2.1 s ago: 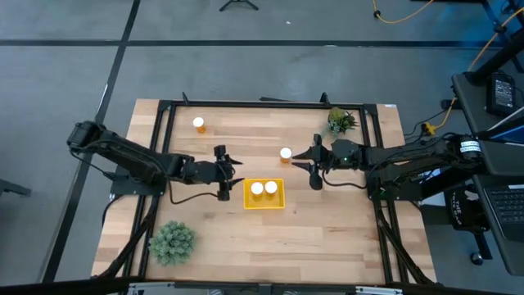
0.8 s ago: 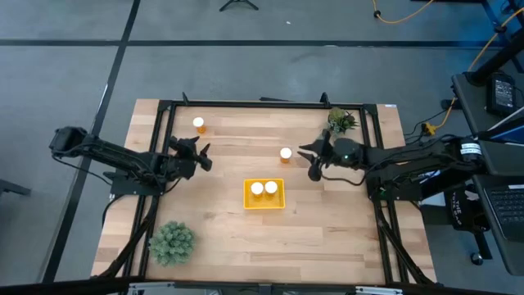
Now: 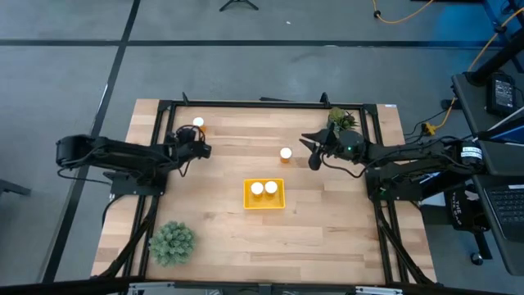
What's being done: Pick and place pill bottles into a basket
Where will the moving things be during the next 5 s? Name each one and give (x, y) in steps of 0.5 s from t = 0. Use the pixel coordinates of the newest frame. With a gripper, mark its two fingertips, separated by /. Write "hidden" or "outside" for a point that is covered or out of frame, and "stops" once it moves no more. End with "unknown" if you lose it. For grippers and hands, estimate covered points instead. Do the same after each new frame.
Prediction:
orange pill bottle with white cap: (200, 125) (200, 125) (200, 125) (201, 125) (202, 124) (205, 124) (212, 129) (226, 140) (231, 145) (237, 150) (241, 156)
robot's left gripper: (192, 133)/(202, 137) (195, 130)/(205, 133) (196, 127)/(207, 129) (196, 124)/(207, 126) (198, 123)/(207, 126) (198, 123)/(207, 125) (207, 127)/(215, 131) (226, 139)/(231, 145) (231, 140)/(235, 147) (234, 144)/(236, 152) (244, 153)/(245, 162)

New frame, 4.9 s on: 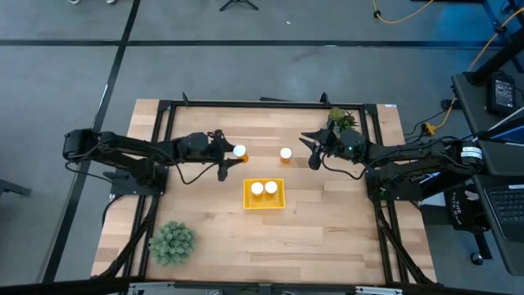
orange pill bottle with white cap: (241, 153) (242, 169) (245, 185) (256, 198) (260, 199) stops
robot's left gripper: (242, 151)/(244, 160) (247, 161)/(248, 171) (247, 181)/(248, 192) (261, 197)/(261, 208) stops

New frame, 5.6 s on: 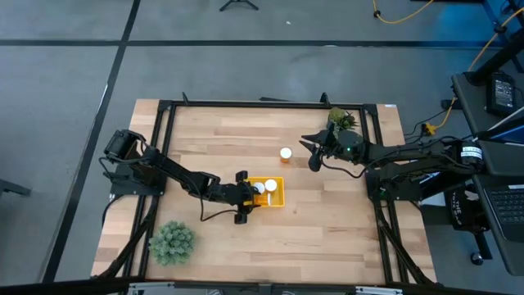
orange pill bottle with white cap: (261, 199) (261, 199) (262, 198) (262, 197) (262, 193) (264, 183) (268, 177) (270, 173) stops
robot's left gripper: (260, 194)/(260, 205) (260, 196)/(260, 206) (260, 194)/(260, 204) (261, 192)/(261, 202) (262, 189)/(262, 199) (263, 175)/(263, 185) (268, 173)/(269, 183) (269, 167)/(270, 177) stops
robot's right gripper: (299, 142)/(302, 137) (299, 144)/(301, 139) (299, 144)/(301, 139) (299, 144)/(301, 139) (296, 153)/(297, 148) (294, 177)/(292, 169) (284, 182)/(283, 164) (274, 185)/(272, 167) stops

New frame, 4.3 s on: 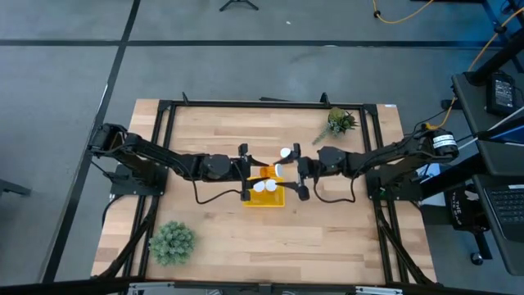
orange pill bottle with white cap: (271, 171) (271, 171) (271, 171) (272, 172) (272, 173) (272, 177) (269, 187) (266, 195) (264, 197) stops
robot's left gripper: (269, 166)/(270, 176) (269, 166)/(270, 176) (269, 166)/(270, 176) (270, 168)/(270, 178) (266, 163)/(267, 177) (252, 162)/(253, 177) (249, 159)/(251, 174) (246, 161)/(247, 175) (238, 155)/(241, 169) stops
robot's right gripper: (275, 184)/(273, 166) (275, 183)/(273, 164) (274, 180)/(273, 166) (274, 180)/(273, 167) (274, 180)/(273, 167) (275, 185)/(273, 173) (274, 195)/(272, 183) (266, 203)/(264, 191) (265, 203)/(263, 191) stops

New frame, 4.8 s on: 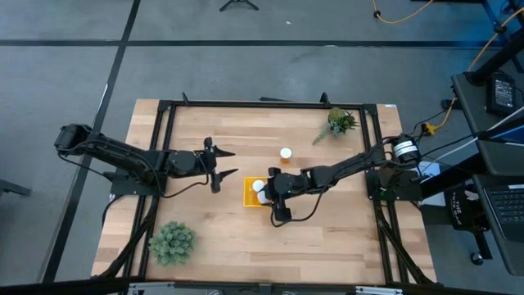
robot's right gripper: (263, 204)/(261, 193) (262, 205)/(260, 193) (262, 206)/(260, 192) (258, 205)/(256, 190) (266, 190)/(264, 175) (287, 173)/(288, 158) (293, 165)/(296, 153) (291, 166)/(295, 153) (290, 161)/(294, 149) (282, 162)/(286, 150) (281, 161)/(285, 150)

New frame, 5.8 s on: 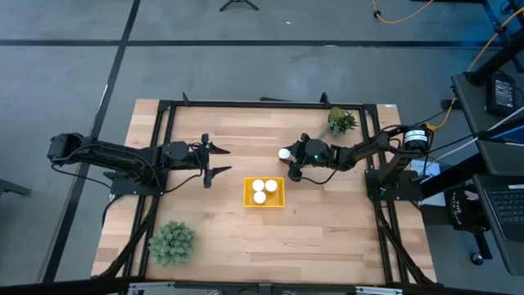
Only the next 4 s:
orange pill bottle with white cap: (284, 156) (287, 157) (290, 159) (293, 161) (290, 176) (281, 189) (274, 193) stops
robot's right gripper: (280, 159)/(283, 150) (280, 159)/(283, 149) (283, 159)/(286, 148) (290, 165)/(292, 154) (288, 181)/(288, 169) (280, 195)/(280, 182) (271, 200)/(272, 187) stops

